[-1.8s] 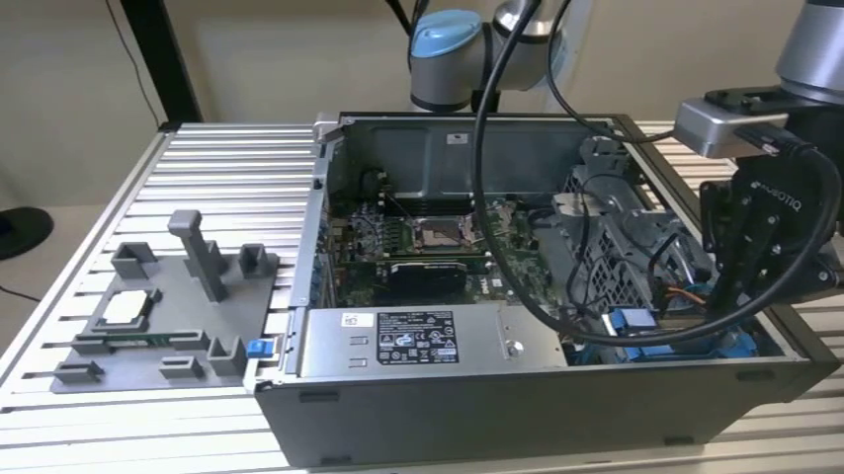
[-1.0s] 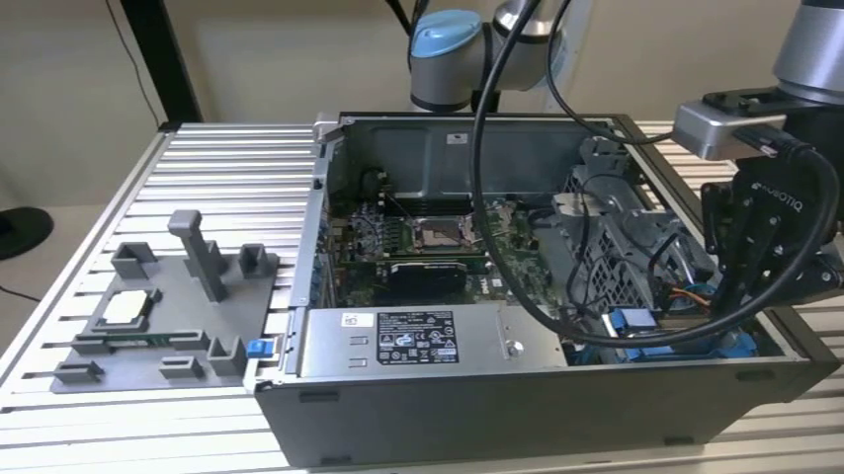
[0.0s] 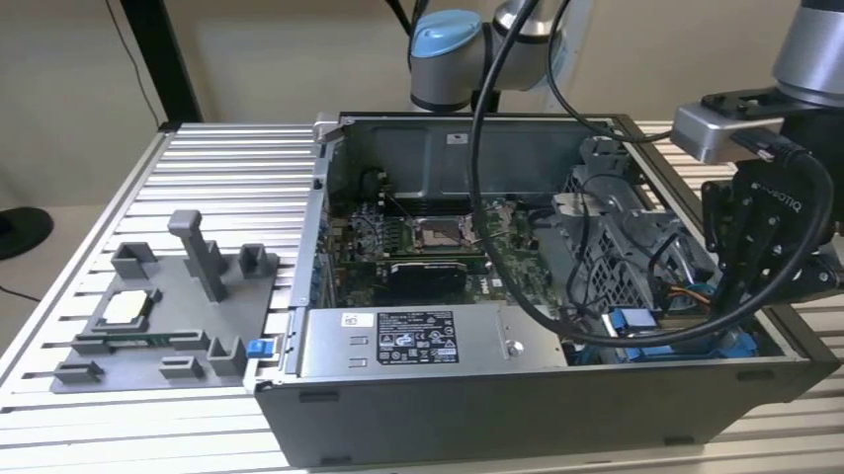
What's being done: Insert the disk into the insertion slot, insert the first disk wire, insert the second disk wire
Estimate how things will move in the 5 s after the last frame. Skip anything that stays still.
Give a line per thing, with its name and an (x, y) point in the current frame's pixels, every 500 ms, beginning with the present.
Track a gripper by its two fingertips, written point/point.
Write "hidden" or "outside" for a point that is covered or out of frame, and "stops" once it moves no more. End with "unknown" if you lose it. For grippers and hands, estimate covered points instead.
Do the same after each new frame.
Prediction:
gripper: (727, 311)/(727, 311) (716, 298)/(716, 298) (712, 290)/(712, 290) (711, 292)/(711, 292) (709, 295)/(709, 295) (708, 295)/(708, 295) (707, 296)/(707, 296) (705, 298)/(705, 298) stops

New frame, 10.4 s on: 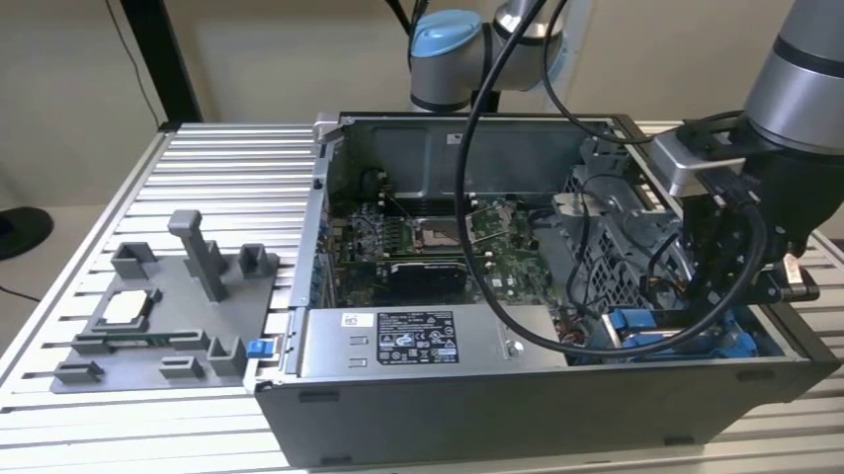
gripper: (698, 302)/(698, 302) (698, 302)/(698, 302) (697, 303)/(697, 303) (697, 303)/(697, 303) (696, 302)/(696, 302) (695, 303)/(695, 303) (694, 305)/(694, 305) (693, 307)/(693, 307) (691, 308)/(691, 308) (674, 265)/(723, 339) (682, 254)/(733, 328)

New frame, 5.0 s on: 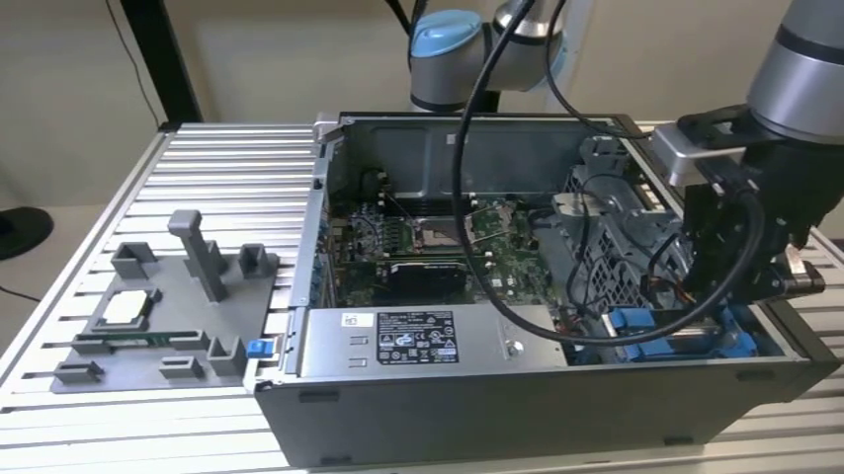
gripper: (682, 254)/(733, 328) (691, 241)/(746, 315) (693, 238)/(748, 312) (701, 238)/(757, 312) (708, 238)/(764, 311) (702, 239)/(757, 312) (700, 238)/(754, 311) (698, 236)/(752, 310) (701, 231)/(752, 305) (705, 228)/(754, 302) (708, 225)/(757, 300)

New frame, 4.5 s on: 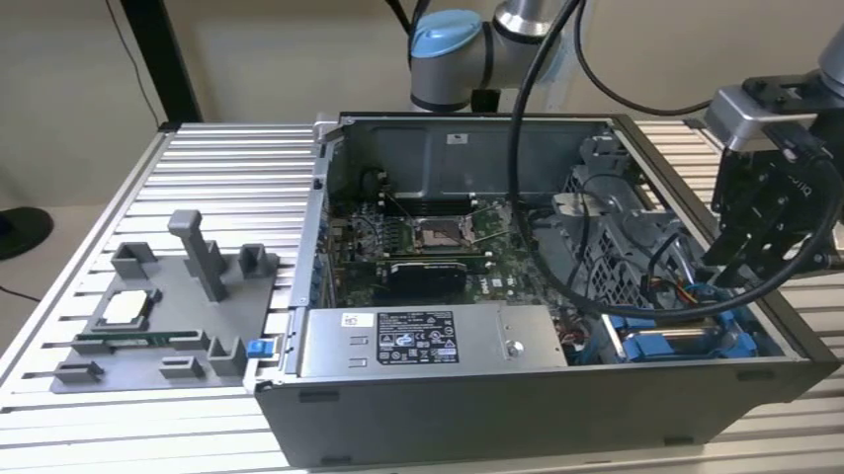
gripper: (705, 228)/(754, 302) (708, 225)/(757, 300) (711, 224)/(761, 298) (706, 223)/(754, 297) (701, 223)/(748, 296) (706, 223)/(752, 296) (705, 226)/(750, 298) (700, 225)/(743, 297) (697, 226)/(739, 297) (700, 242)/(727, 287) (706, 269)/(706, 269)

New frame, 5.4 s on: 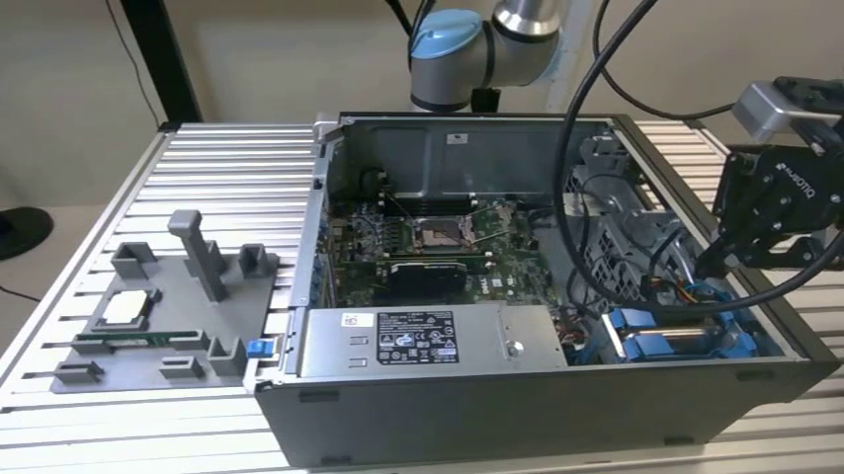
blue disk data wire: (705, 290) (702, 286) (696, 283) (689, 286) (684, 291) (688, 294) (692, 297) (696, 300) (700, 303) stops
gripper: (707, 267)/(707, 267) (704, 262)/(704, 262) (691, 262)/(691, 262) (678, 264)/(678, 264) (672, 271)/(672, 271) (679, 276)/(679, 276) (681, 284)/(681, 284) (684, 286)/(684, 286) (686, 292)/(686, 292) stops

